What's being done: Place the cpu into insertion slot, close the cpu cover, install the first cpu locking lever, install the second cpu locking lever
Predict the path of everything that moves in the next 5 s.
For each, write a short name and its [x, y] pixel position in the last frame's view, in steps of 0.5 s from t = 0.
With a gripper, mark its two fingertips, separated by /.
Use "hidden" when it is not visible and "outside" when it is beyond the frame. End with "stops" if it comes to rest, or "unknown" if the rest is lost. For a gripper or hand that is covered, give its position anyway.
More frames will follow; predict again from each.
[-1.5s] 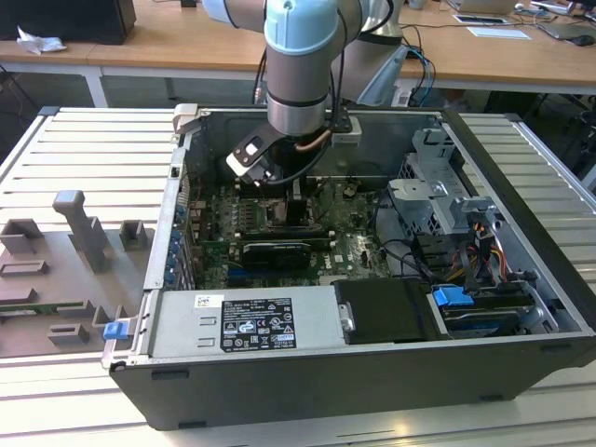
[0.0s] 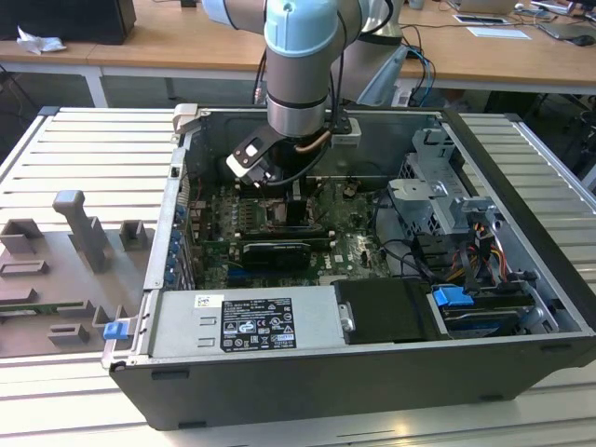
gripper: [293, 227]/[291, 204] [293, 226]/[291, 203] [294, 225]/[291, 203] [294, 224]/[291, 202] [293, 212]/[292, 204] [293, 208]/[293, 208] [293, 208]/[293, 208] [293, 207]/[293, 206] [297, 206]/[297, 206] stops

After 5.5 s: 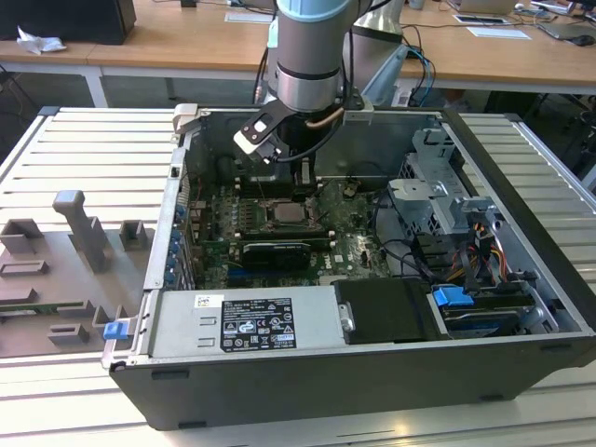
gripper: [299, 200]/[299, 200] [299, 196]/[299, 196] [299, 193]/[299, 193] [300, 193]/[300, 193] [301, 189]/[301, 188] [303, 184]/[303, 184] [308, 183]/[308, 183] [313, 183]/[313, 182] [316, 181]/[316, 180] [327, 180]/[327, 180] [334, 181]/[334, 180]

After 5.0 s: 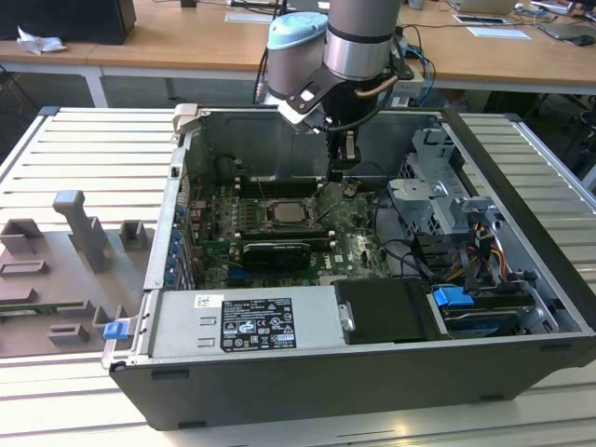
gripper: [334, 181]/[334, 180] [335, 184]/[334, 184] [338, 184]/[338, 184] [343, 184]/[343, 184] [350, 185]/[350, 185] [349, 190]/[349, 190] [343, 191]/[343, 191] [340, 191]/[340, 191] [338, 191]/[338, 191] [337, 191]/[336, 191] [333, 191]/[333, 191]

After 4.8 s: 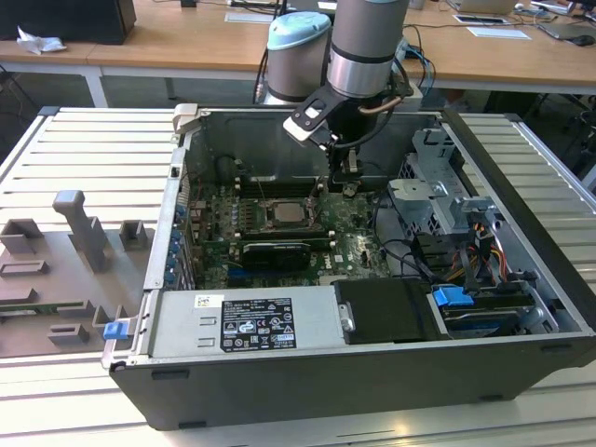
metal CPU socket cover: [316, 197] [314, 197] [313, 197] [313, 197] [312, 197] [312, 197] [311, 197] [311, 197] [310, 197] [295, 209] [290, 212]
gripper: [334, 191]/[334, 191] [331, 191]/[331, 191] [330, 191]/[330, 191] [329, 192]/[328, 191] [328, 192]/[328, 191] [327, 192]/[327, 191] [326, 192]/[326, 192] [325, 192]/[324, 192] stops

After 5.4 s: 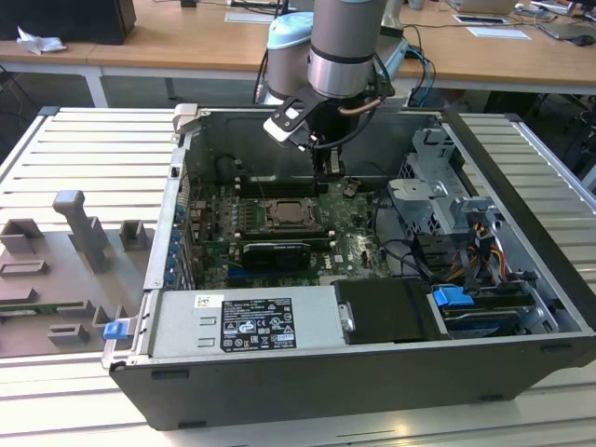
gripper: [320, 192]/[319, 192] [318, 192]/[318, 192] [314, 193]/[314, 193] [305, 199]/[304, 199] [297, 202]/[297, 201] [290, 202]/[290, 202] [287, 202]/[287, 202] [287, 200]/[287, 199] [288, 193]/[288, 193] [289, 178]/[289, 178] [288, 179]/[288, 179]

